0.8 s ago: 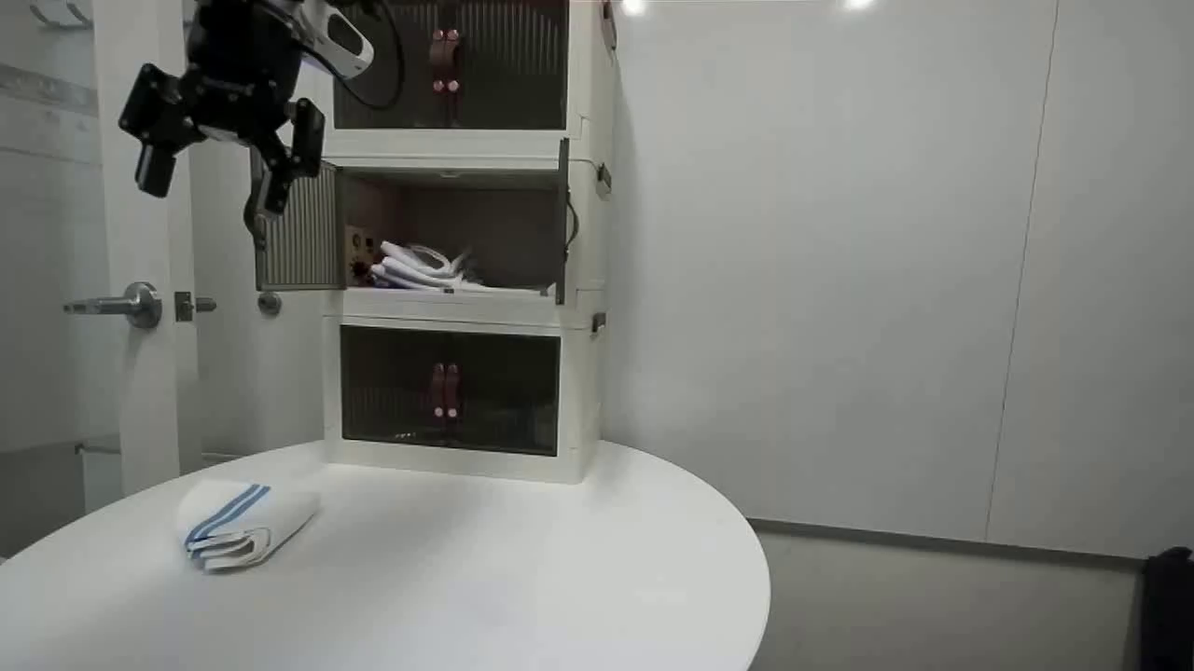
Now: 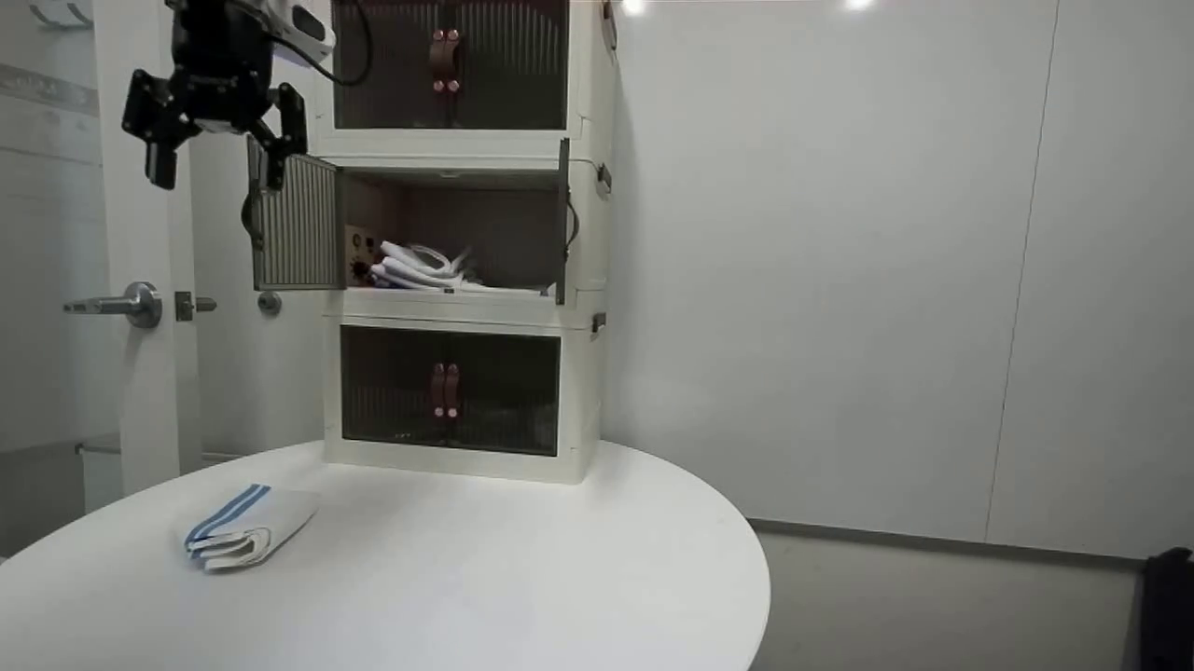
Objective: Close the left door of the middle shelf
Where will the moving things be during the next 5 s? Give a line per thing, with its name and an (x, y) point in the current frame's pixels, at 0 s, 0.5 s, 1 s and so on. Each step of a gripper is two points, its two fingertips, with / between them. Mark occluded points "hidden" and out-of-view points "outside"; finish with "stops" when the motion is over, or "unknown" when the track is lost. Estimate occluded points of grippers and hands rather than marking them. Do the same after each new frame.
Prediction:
dark translucent ribbed cabinet door: (298, 220) (298, 220) (298, 220) (302, 220) (306, 220) (339, 222) (362, 224) (366, 225) (373, 226) (383, 228) (390, 229)
gripper: (268, 195)/(171, 191) (277, 165)/(193, 166) (287, 149)/(214, 145) (295, 150)/(227, 145) (337, 160)/(281, 170) (382, 156)/(336, 180) (404, 131)/(367, 156) (381, 150)/(336, 157) (368, 173)/(316, 174) (409, 197)/(365, 204) (419, 198)/(377, 205)

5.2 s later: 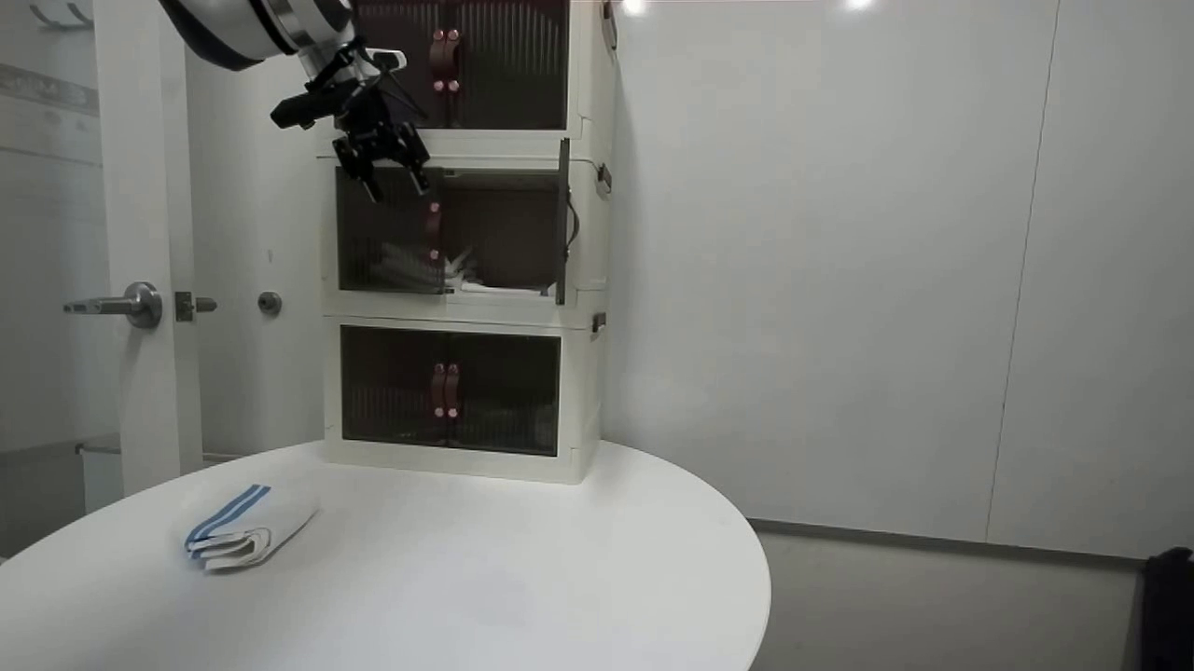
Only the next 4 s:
gripper: (425, 193)/(384, 201) (439, 197)/(398, 206) (438, 212)/(395, 221) (435, 220)/(392, 229) (426, 232)/(381, 240) (351, 255)/(291, 255) (312, 261)/(245, 258) (274, 246)/(200, 252) (257, 155)/(182, 167)

